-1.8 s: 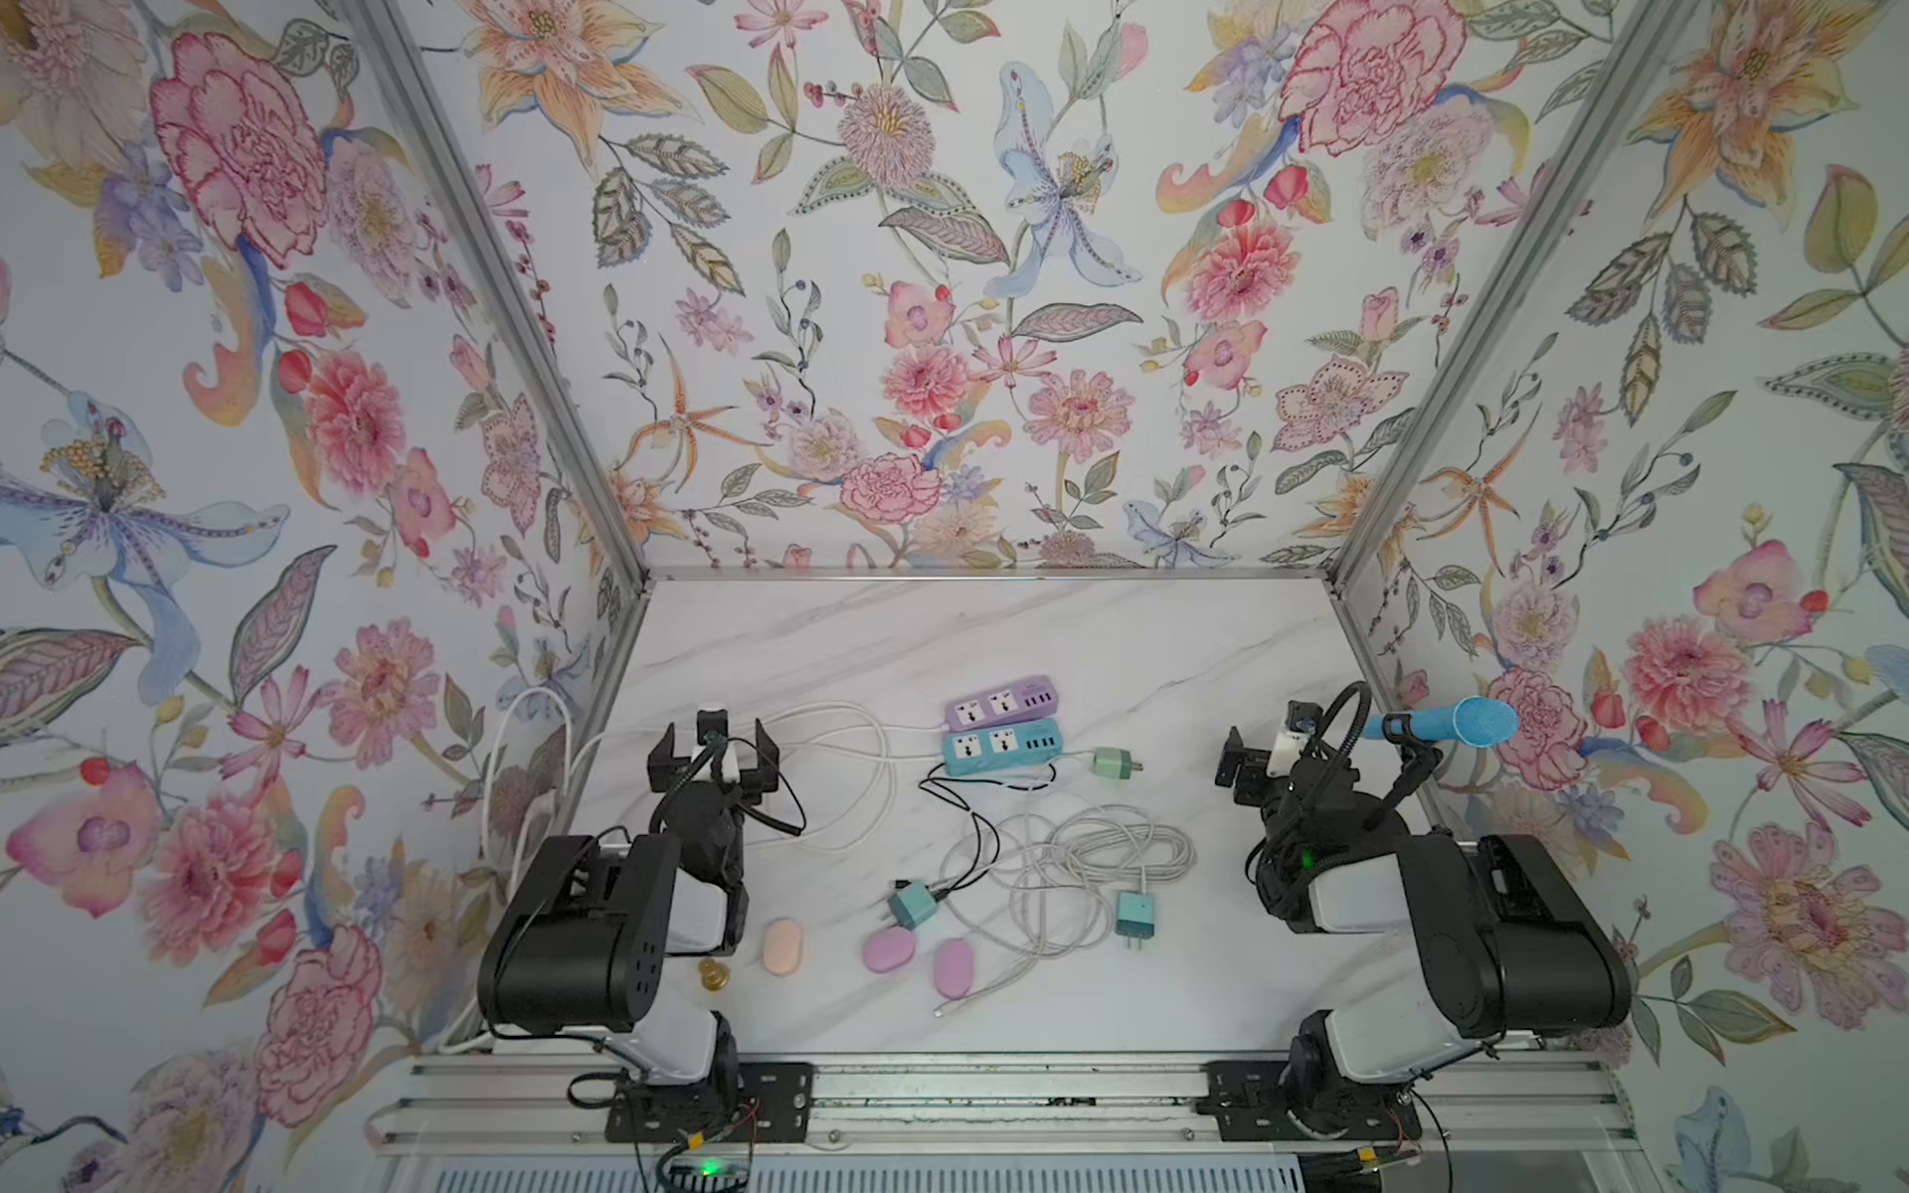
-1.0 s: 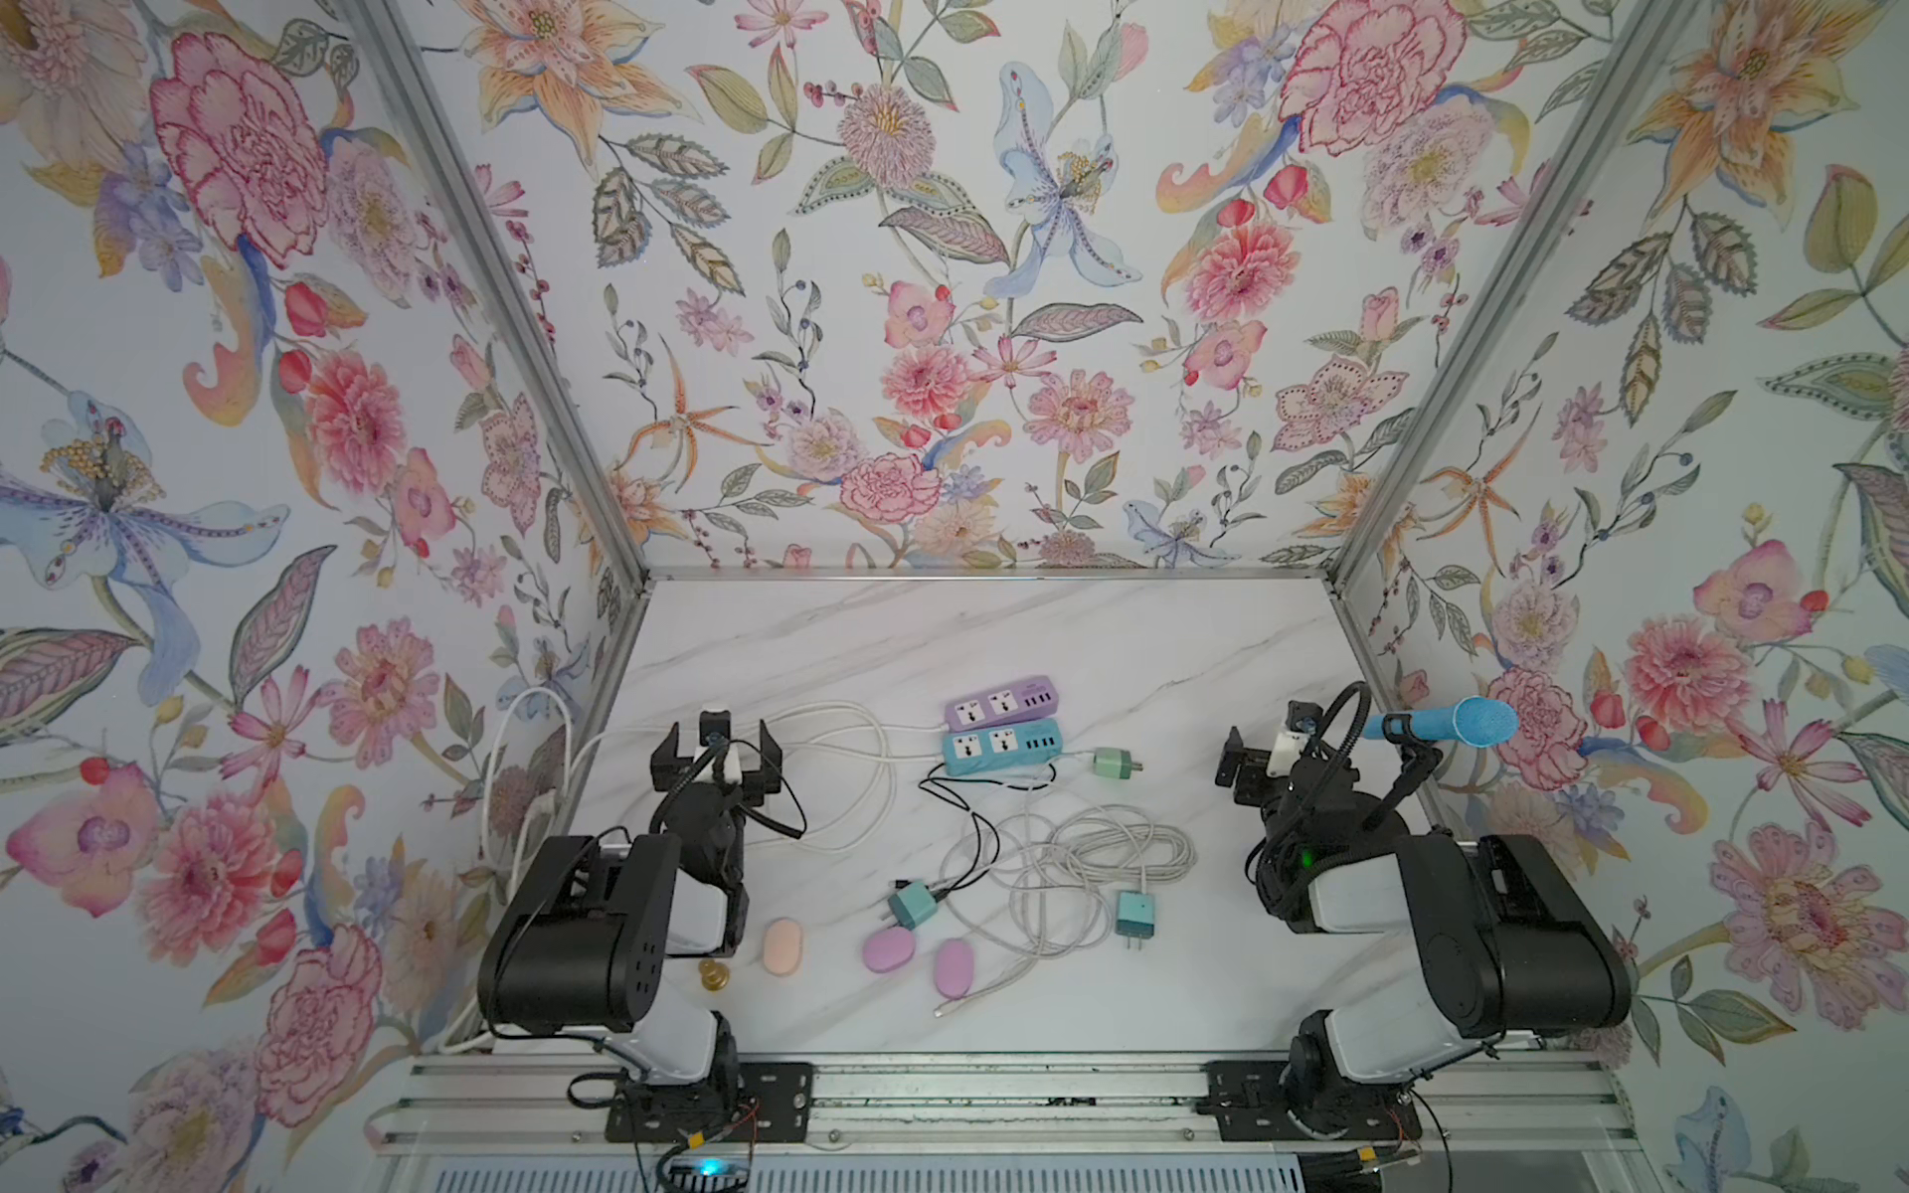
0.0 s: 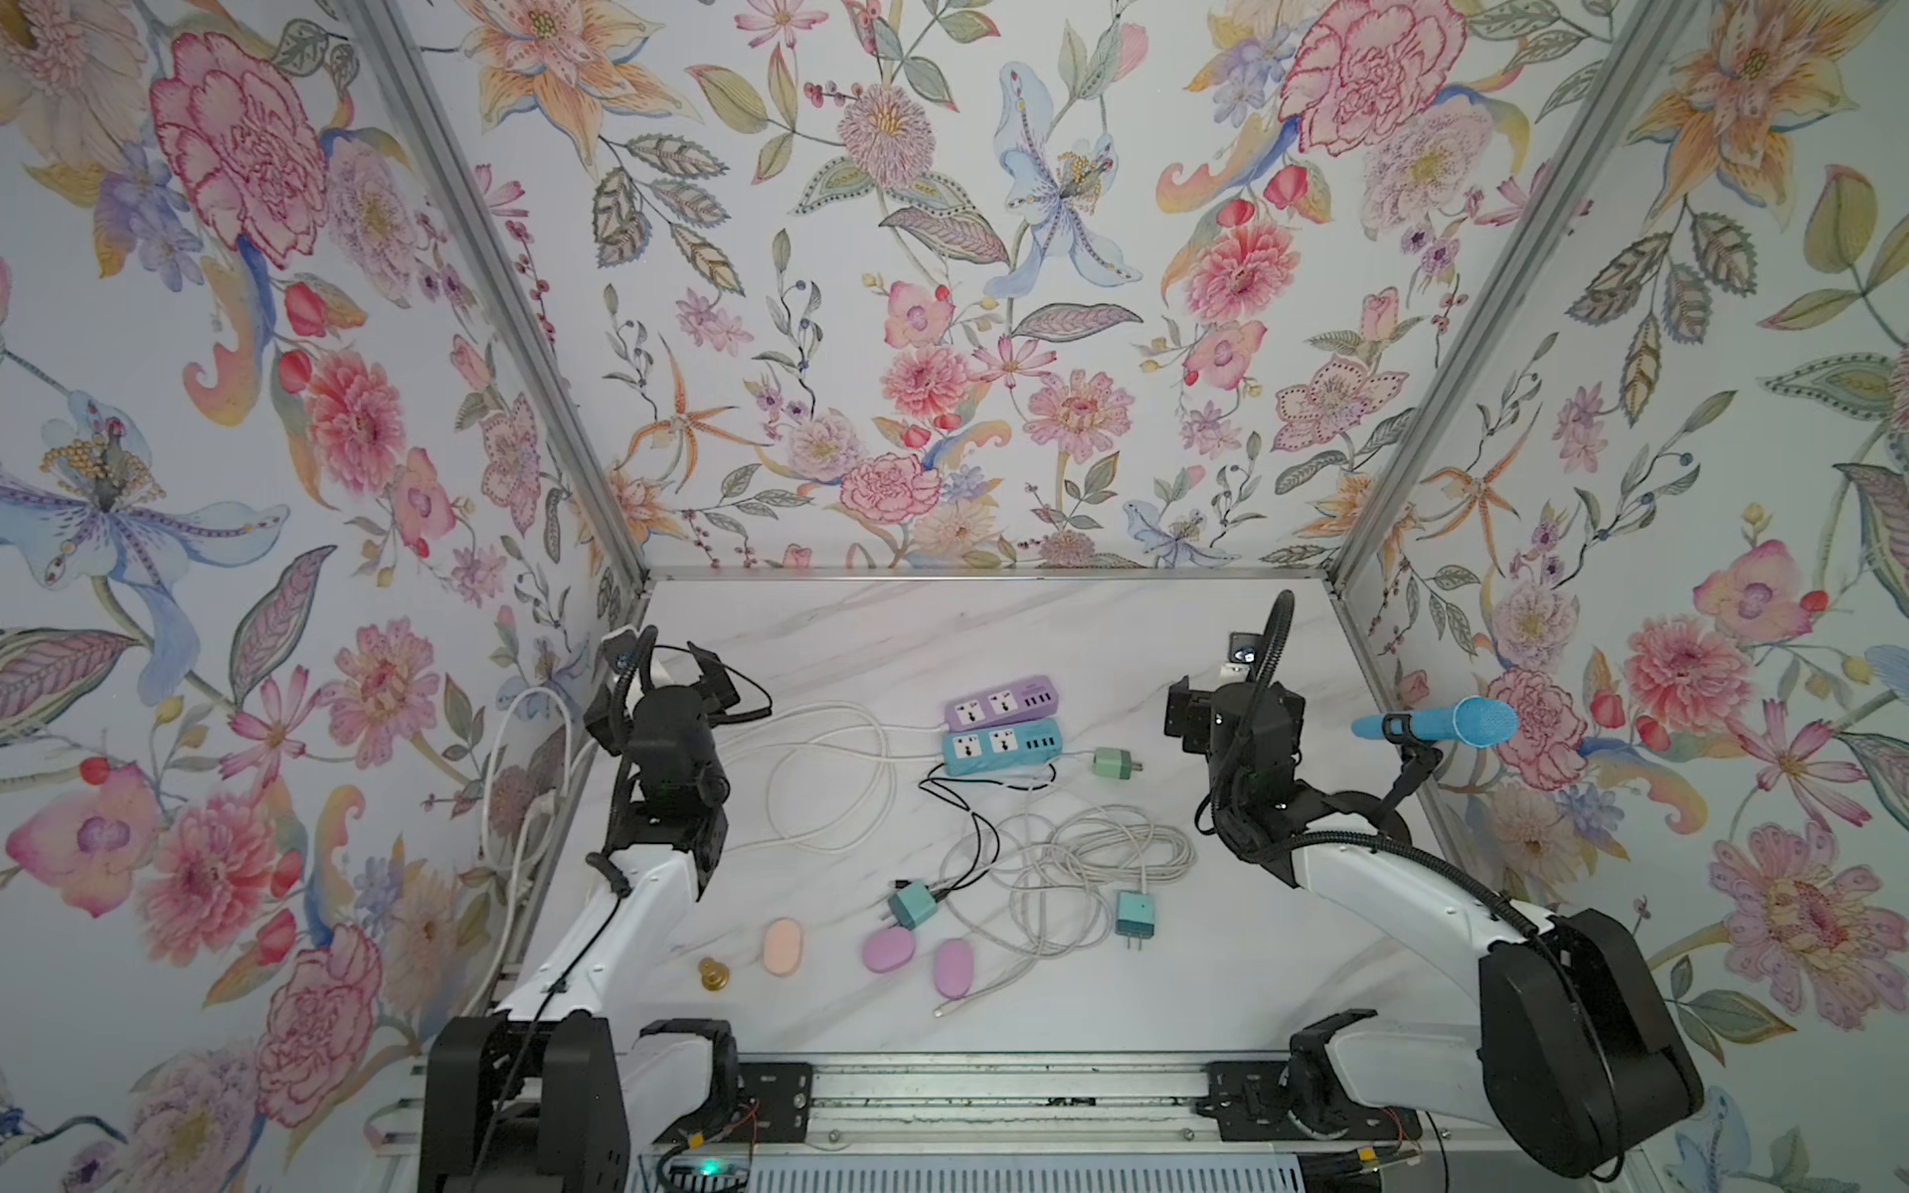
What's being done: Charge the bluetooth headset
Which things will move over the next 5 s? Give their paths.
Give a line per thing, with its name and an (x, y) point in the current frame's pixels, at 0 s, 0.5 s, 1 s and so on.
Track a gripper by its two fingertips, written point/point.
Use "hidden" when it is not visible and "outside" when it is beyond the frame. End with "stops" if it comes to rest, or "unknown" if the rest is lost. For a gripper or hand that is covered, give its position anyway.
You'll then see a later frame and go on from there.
light green charger plug: (1113, 764) (1113, 764) hidden hidden hidden hidden (1071, 696) (1037, 668) (1004, 642) stops
white charging cable: (1110, 850) (1110, 850) (1110, 851) (1110, 853) (1110, 851) (1110, 843) (1106, 826) (1094, 815) stops
robot's left gripper: (609, 687)/(691, 648) (663, 727)/(741, 697) (716, 682)/(799, 669) (725, 684)/(807, 673) (732, 690)/(812, 679) (770, 664)/(849, 659) (865, 623)/(935, 635) (940, 619)/(985, 639) (974, 638)/(995, 655) (998, 640)/(999, 641) (1006, 631)/(1017, 660)
robot's right gripper: (1190, 680)/(1272, 687) (1097, 758)/(1154, 744) (1117, 777)/(1164, 755) (1095, 784)/(1129, 753) (1110, 770)/(1122, 760) (1095, 749)/(1109, 741) (1047, 711)/(1059, 705) (1005, 675)/(1011, 669) (989, 665)/(991, 659) (981, 672)/(983, 666) (977, 676)/(980, 670)

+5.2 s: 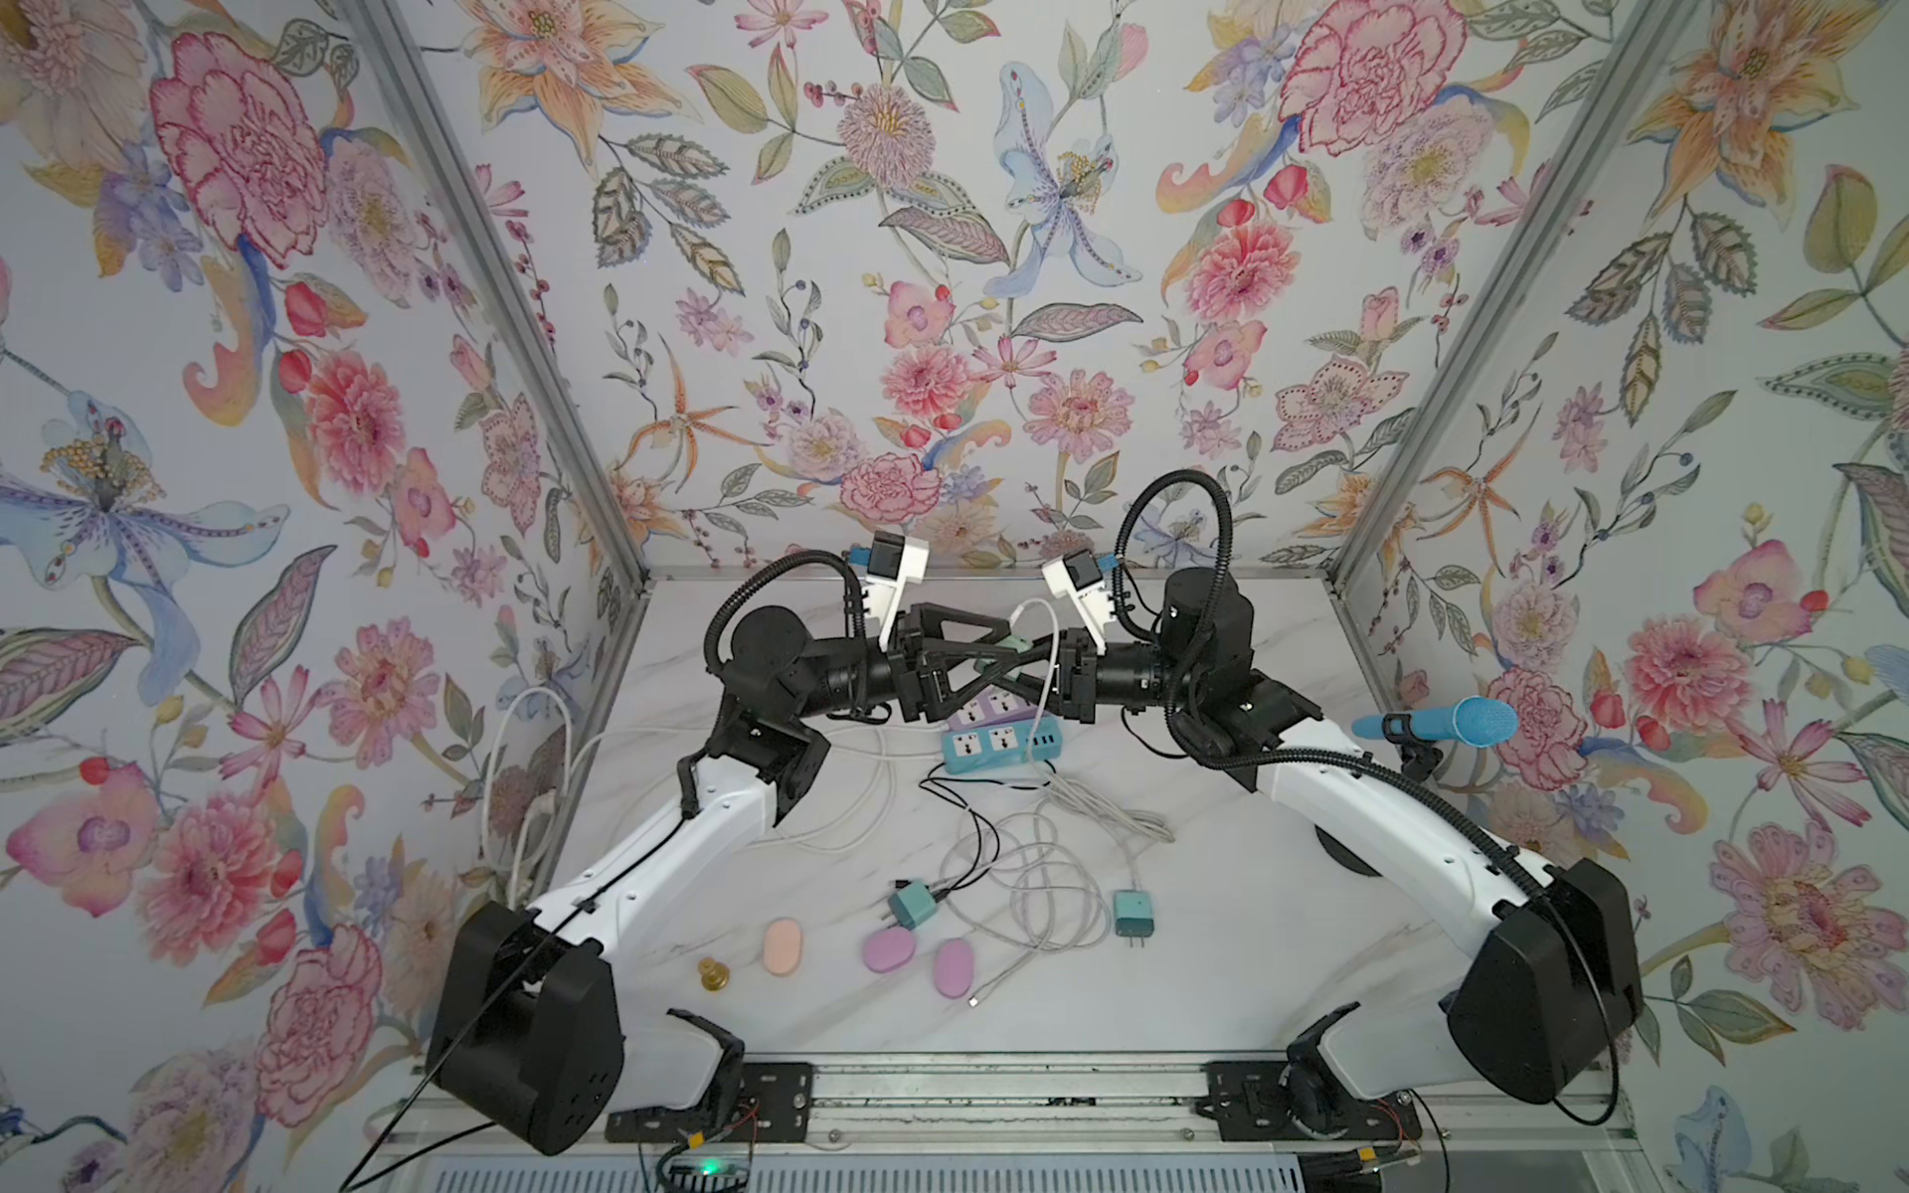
light green charger plug: (1005, 653) (1005, 660) (1021, 657) (1026, 650) (1017, 644) (977, 621) (941, 607) (932, 625) (940, 633) stops
robot's left gripper: (1004, 626)/(1012, 655) (974, 631)/(992, 649) (978, 633)/(990, 652) (986, 635)/(988, 656) (994, 640)/(996, 650) (971, 609)/(984, 621) (929, 586)/(950, 601) (935, 614)/(956, 635) (942, 616)/(962, 638) stops
robot's right gripper: (984, 673)/(987, 667) (994, 688)/(992, 679) (1005, 681)/(1003, 672) (990, 679)/(988, 671) (977, 679)/(975, 671) (997, 678)/(1012, 658) (1054, 613)/(1090, 598) (957, 616)/(997, 601) (1007, 619)/(1047, 601) (943, 685)/(986, 661) (950, 637)/(995, 621)

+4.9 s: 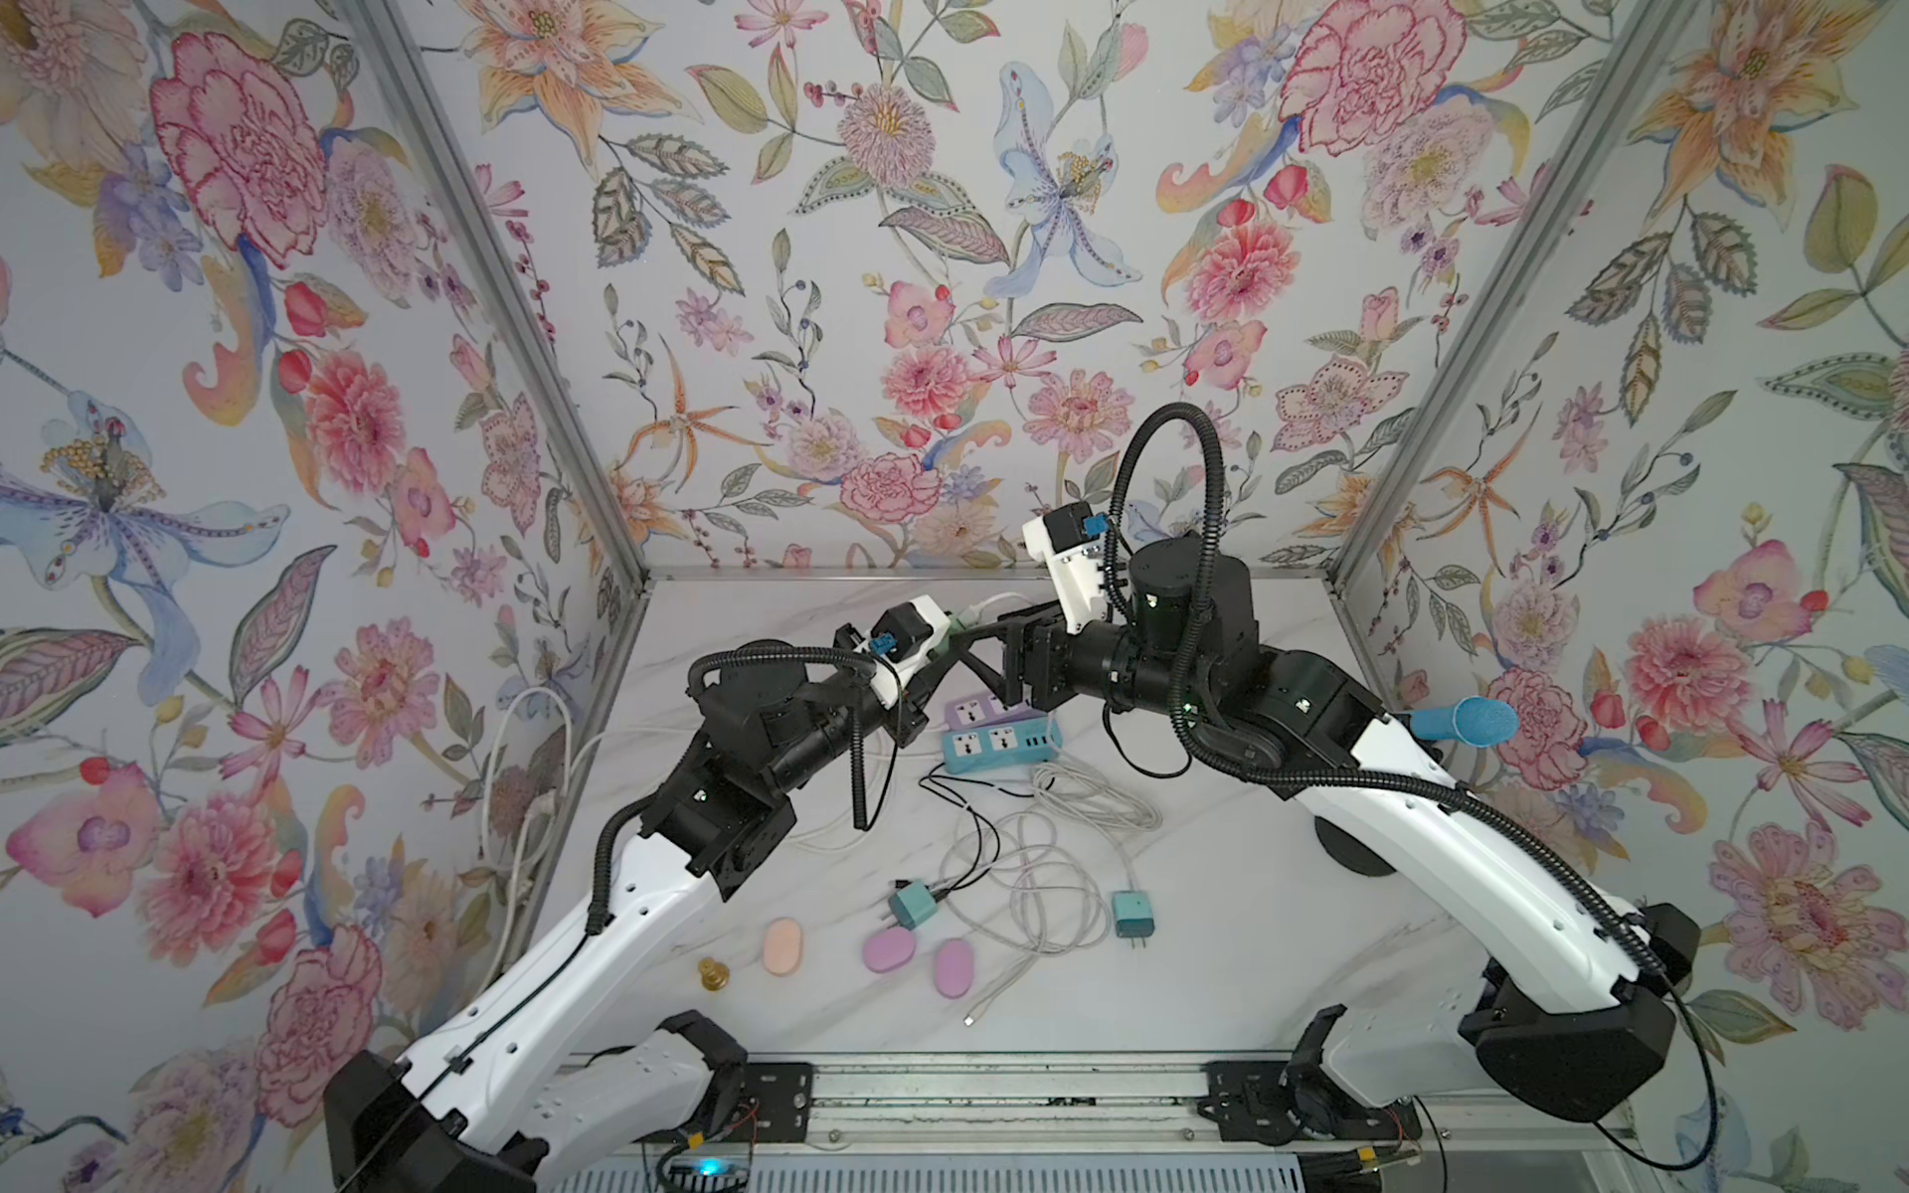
light green charger plug: (951, 632) (954, 638) (958, 641) (987, 662) (1044, 701) hidden hidden hidden hidden hidden hidden
robot's left gripper: (952, 619)/(971, 642) (956, 626)/(975, 649) (953, 630)/(971, 654) (950, 623)/(990, 673) (964, 648)/(977, 655) (971, 688)/(980, 689) (957, 726)/(964, 725) (959, 749)/(960, 749) stops
robot's right gripper: (952, 641)/(997, 624) (944, 632)/(972, 623) (943, 636)/(964, 630) (987, 642)/(1010, 638) (1042, 698)/(1067, 693) (1031, 699)/(1055, 696) (982, 709)/(1005, 705) stops

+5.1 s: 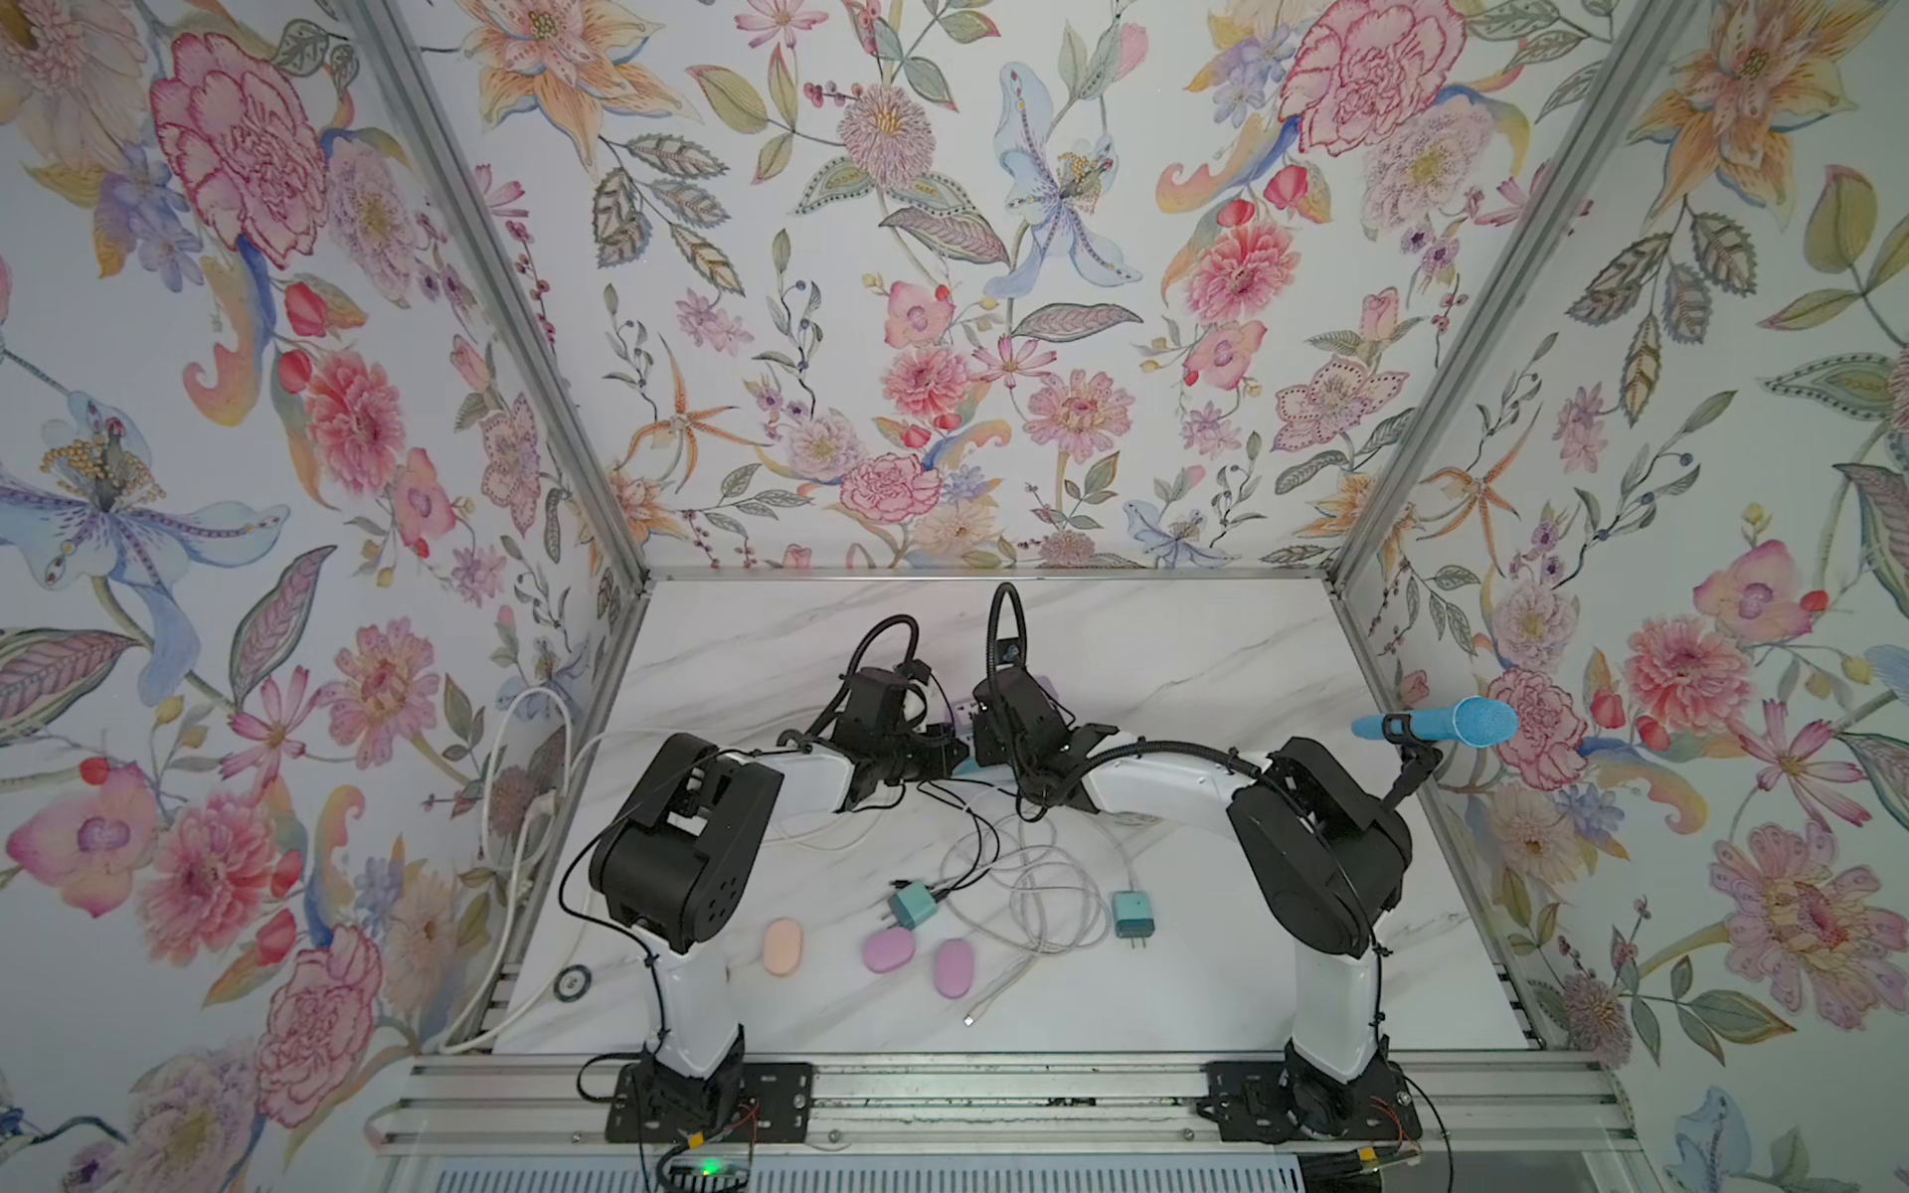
teal charger plug: (1134, 913) (1134, 913) (1134, 913) (1134, 913) hidden (1134, 913) (1134, 913) (1127, 910) (1023, 808) (949, 740) (939, 704)
robot's left gripper: (966, 751)/(968, 751) (974, 746)/(975, 746) (979, 741)/(981, 741) (964, 729)/(965, 728) (927, 694)/(929, 694) (886, 694)/(921, 693) (883, 699)/(923, 698) (887, 700)/(924, 700) (885, 679)/(923, 689) (888, 693)/(920, 710) (912, 729)/(952, 754)
robot's right gripper: (984, 720)/(1008, 716) (989, 714)/(1012, 712) (979, 745)/(1012, 737) (963, 773)/(1005, 764) (918, 832)/(958, 816) (1081, 914)/(1136, 905) (1106, 902)/(1159, 902) (1107, 906)/(1132, 905) (1002, 801)/(1026, 800) (927, 740)/(948, 744) (915, 706)/(934, 712)

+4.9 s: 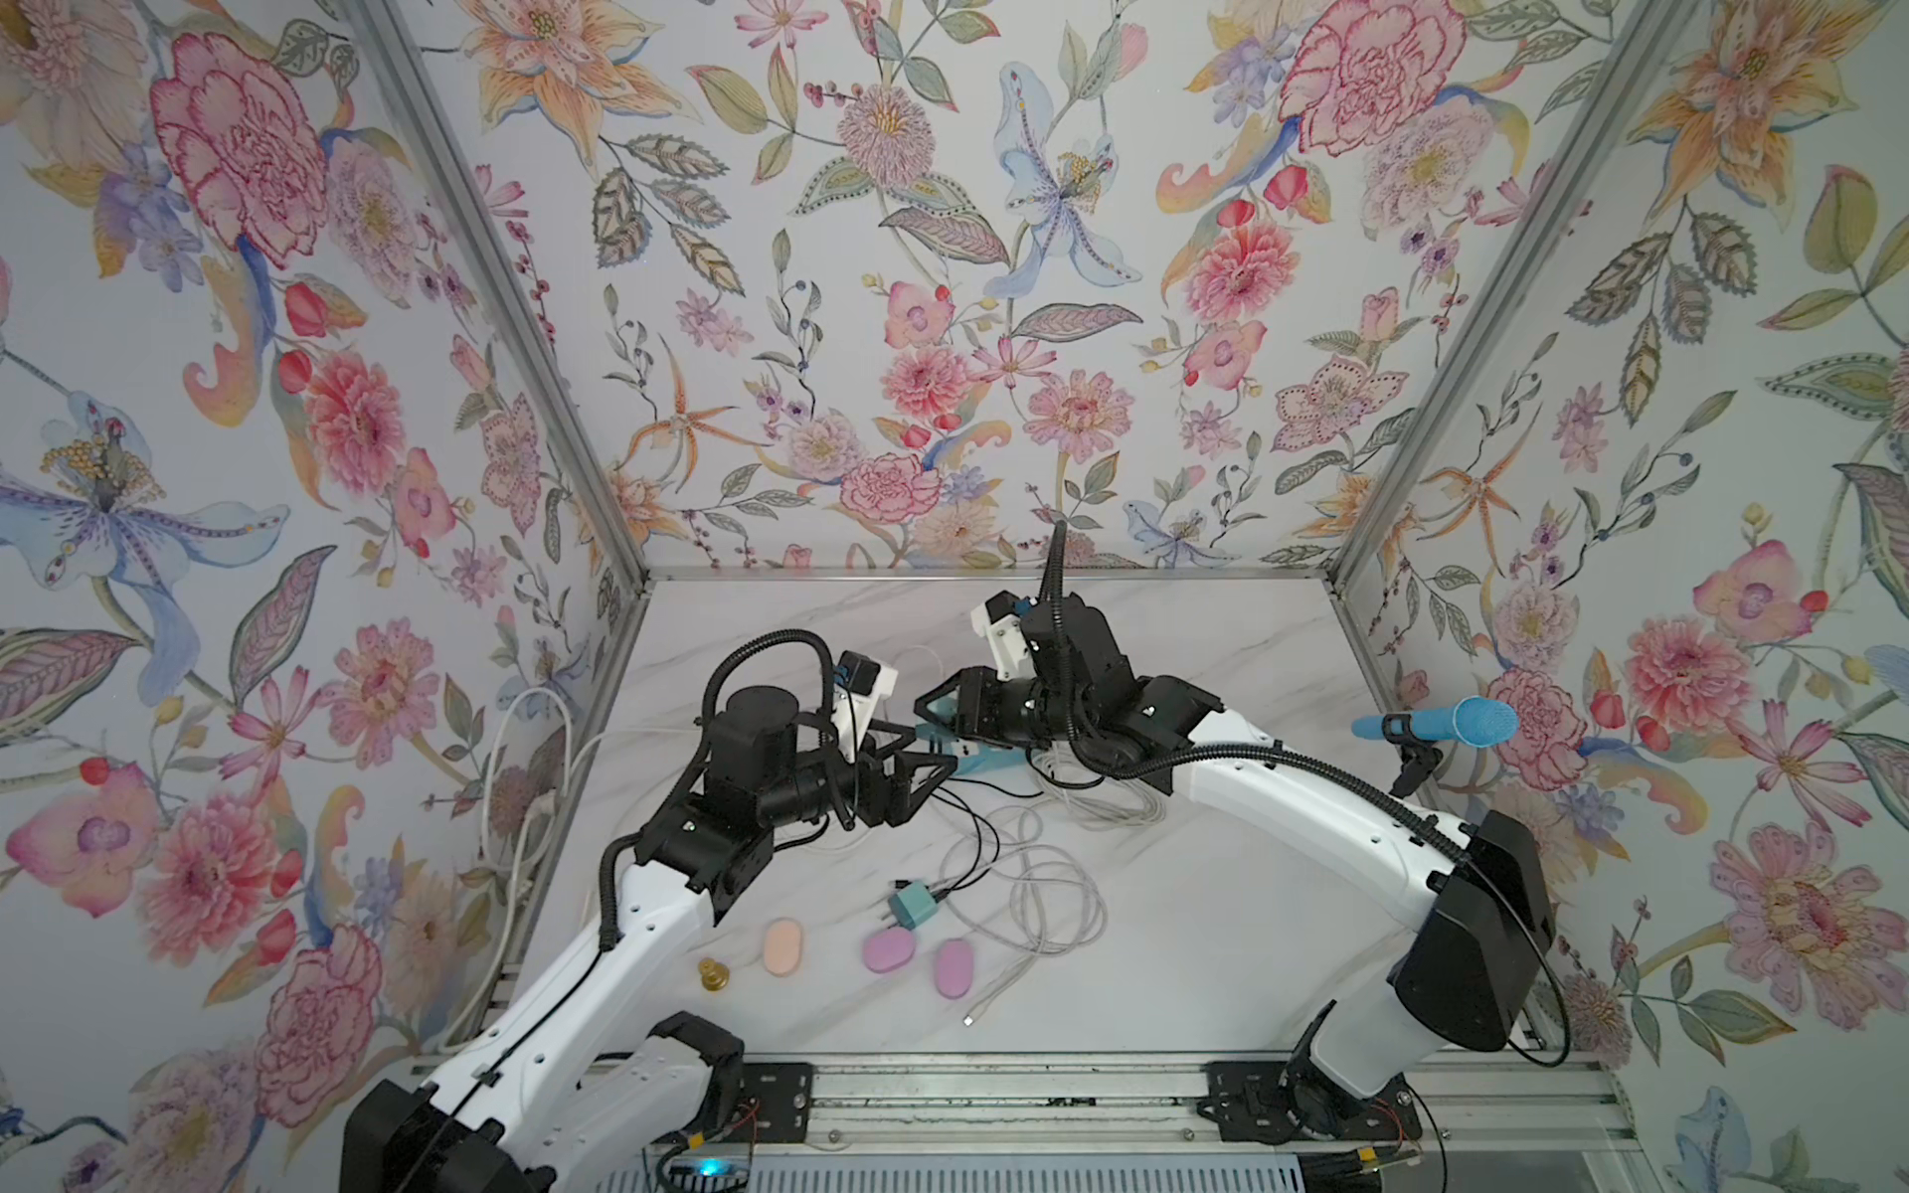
teal charger plug: (940, 707) (937, 692) (940, 688) (941, 692) (949, 705) (971, 714) (959, 740) (959, 746) hidden hidden hidden
robot's left gripper: (914, 733)/(954, 761) (916, 701)/(946, 716) (920, 689)/(938, 697) (921, 694)/(938, 709) (923, 703)/(938, 721) (923, 690)/(957, 730) (928, 700)/(958, 725) (920, 732)/(931, 736) (913, 749)/(915, 749) stops
robot's right gripper: (918, 706)/(937, 712) (909, 692)/(927, 700) (909, 676)/(926, 684) (913, 689)/(938, 700) (916, 699)/(932, 705) (948, 700)/(969, 701) (963, 772)/(988, 764) (962, 736)/(987, 732) (949, 734)/(972, 730) stops

